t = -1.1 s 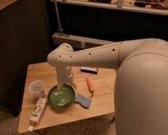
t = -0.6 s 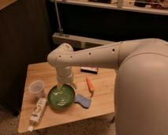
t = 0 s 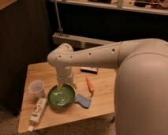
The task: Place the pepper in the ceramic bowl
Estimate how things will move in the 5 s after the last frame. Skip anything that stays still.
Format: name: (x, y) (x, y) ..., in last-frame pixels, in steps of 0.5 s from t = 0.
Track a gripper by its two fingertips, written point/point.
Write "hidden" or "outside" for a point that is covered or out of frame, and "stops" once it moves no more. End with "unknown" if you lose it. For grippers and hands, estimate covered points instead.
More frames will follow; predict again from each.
orange pepper: (90, 85) (90, 85) (90, 85) (90, 85) (90, 85) (90, 85) (90, 85) (90, 85) (90, 85) (89, 84) (81, 83)
robot's right gripper: (59, 89)/(75, 87) (60, 88)/(77, 86) (76, 77)/(91, 74) (86, 71)/(100, 68) (86, 72)/(99, 69) (82, 81)/(95, 77) (82, 89)/(94, 85) (83, 90)/(95, 86) (85, 89)/(95, 86) (88, 88)/(90, 87) (82, 82)/(83, 82)

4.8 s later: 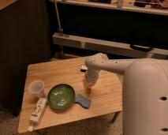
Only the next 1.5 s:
orange pepper: (87, 83) (71, 81) (59, 92) (63, 97)
robot's right gripper: (87, 85)/(88, 84) (73, 84)/(74, 84) (61, 98)/(65, 95) (58, 105)/(72, 98)

